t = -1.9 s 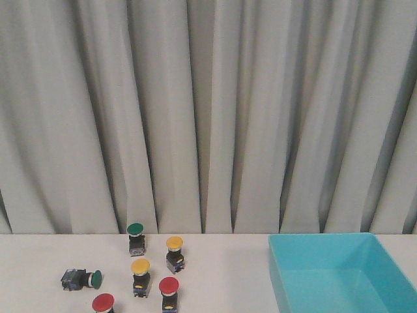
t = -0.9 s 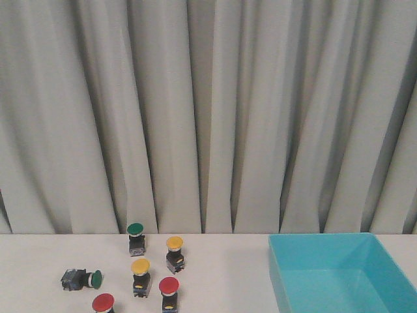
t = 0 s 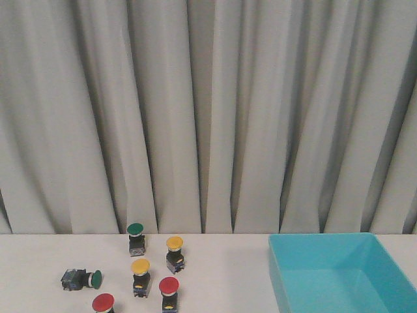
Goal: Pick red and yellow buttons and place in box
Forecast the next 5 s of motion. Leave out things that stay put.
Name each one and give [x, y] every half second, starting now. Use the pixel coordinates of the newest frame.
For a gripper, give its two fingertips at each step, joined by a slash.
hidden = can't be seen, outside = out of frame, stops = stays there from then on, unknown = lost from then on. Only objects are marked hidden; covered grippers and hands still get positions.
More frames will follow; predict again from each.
red push button: [104, 310] [104, 310] [104, 310] [104, 310] [104, 310] [104, 310] [104, 310] [104, 310] [106, 308] [126, 289] [157, 258]
robot's left gripper: outside outside outside [9, 227]/[43, 235] [76, 248]/[100, 253] [96, 272]/[119, 276] [98, 296]/[120, 300] [101, 300]/[118, 303] [103, 302]/[118, 304] [109, 249]/[124, 248] [148, 213]/[158, 208]
robot's right gripper: outside outside outside outside outside outside outside outside outside outside [372, 256]/[402, 229]

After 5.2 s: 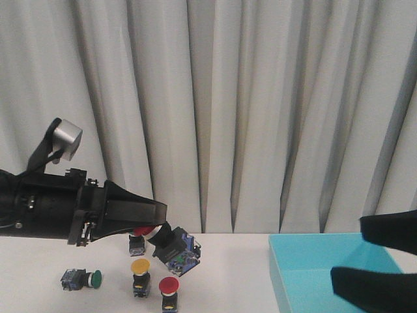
red push button: [169, 246] [183, 245] [195, 243] [195, 238] [195, 236] [194, 235] [193, 232] [192, 229] [227, 207] [289, 175] [345, 234]
robot's left gripper: [154, 218]/[162, 215] [170, 220]/[175, 219] [178, 208]/[183, 206] [178, 205]/[183, 202] [178, 203]/[183, 200] [178, 203]/[183, 200] [177, 202]/[183, 199] [171, 199]/[183, 194] [165, 190]/[180, 184] [97, 174]/[116, 176] [69, 207]/[81, 213]
robot's right gripper: [344, 274]/[364, 236] [318, 261]/[323, 216] [290, 236]/[295, 200] [237, 251]/[248, 217] [204, 250]/[216, 217] [201, 256]/[208, 236] [202, 259]/[207, 242] [202, 258]/[208, 241] [204, 248]/[211, 233] [292, 200]/[302, 195] [348, 253]/[361, 254]

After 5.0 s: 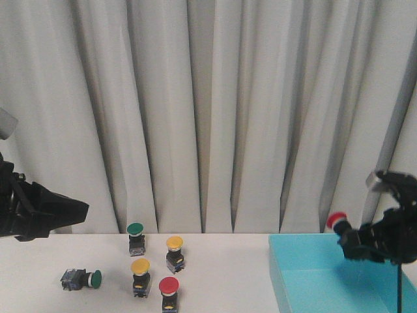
red push button: [345, 233] [347, 281] [347, 296] [352, 304] [355, 308] stops
robot's left gripper: [69, 207]/[81, 213] [70, 208]/[79, 212] [70, 208]/[78, 212] [70, 208]/[78, 212] [70, 208]/[78, 212] [70, 208]/[78, 212] [64, 212]/[75, 217] [69, 191]/[93, 196] [100, 199]/[121, 200] [121, 250]/[140, 252] [135, 256]/[154, 258]
robot's right gripper: [348, 251]/[360, 252] [349, 300]/[362, 301] [351, 311]/[364, 312] [350, 311]/[367, 312] [356, 237]/[373, 237] [383, 165]/[385, 164] outside outside stops

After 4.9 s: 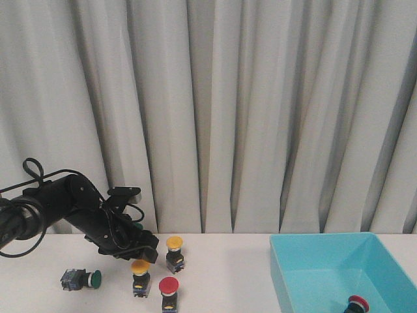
yellow push button: [141, 278] [141, 278] [141, 278] [141, 278] [141, 278] [139, 258] [134, 195] [158, 159] [185, 143] [197, 134] [205, 138]
robot's left gripper: [136, 254]/[154, 257] [134, 253]/[152, 257] [134, 257]/[152, 260] [134, 264]/[152, 268] [136, 265]/[149, 268] [136, 254]/[149, 256] [124, 175]/[139, 176] [140, 141]/[153, 138] [162, 123]/[172, 116] [179, 114]/[187, 106] [183, 115]/[191, 107]
robot's right gripper: outside outside outside outside outside outside outside outside [361, 165]/[364, 161] [294, 148]/[312, 115] [223, 165]/[246, 135]

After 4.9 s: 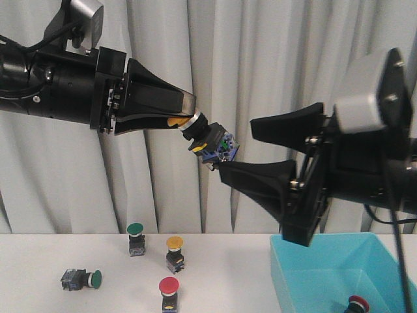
yellow push button: [205, 138] [205, 138] [205, 138] [204, 139] [204, 140] [205, 136] [221, 137] [287, 171] [336, 208] [315, 259] [308, 296]
robot's left gripper: [183, 115]/[191, 107] [183, 115]/[191, 107] [183, 115]/[191, 107] [183, 115]/[191, 107] [182, 118]/[190, 110] [178, 122]/[193, 109] [164, 97]/[183, 83] [111, 124]/[130, 127] [110, 125]/[121, 128] [110, 127]/[120, 129] [110, 129]/[120, 131]
robot's right gripper: [228, 165]/[250, 133] [216, 146]/[239, 119] [208, 162]/[229, 135] [206, 166]/[221, 145] [208, 167]/[219, 149] [208, 168]/[219, 149] [220, 159]/[234, 143] [341, 144]/[358, 139] [338, 242]/[353, 242] [316, 294]/[330, 295] outside

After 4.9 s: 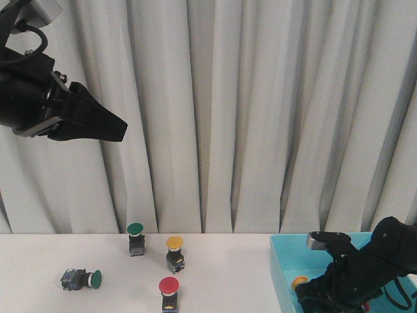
yellow push button: [308, 295] [310, 299] [305, 305] stops
robot's left gripper: [110, 129]/[120, 131] [109, 129]/[120, 132] [109, 130]/[120, 132] [111, 130]/[115, 131] [67, 166]/[67, 166] outside outside outside outside stops
robot's right gripper: [307, 312]/[322, 312] outside [310, 312]/[329, 310] [334, 223]/[344, 221] outside outside outside stops

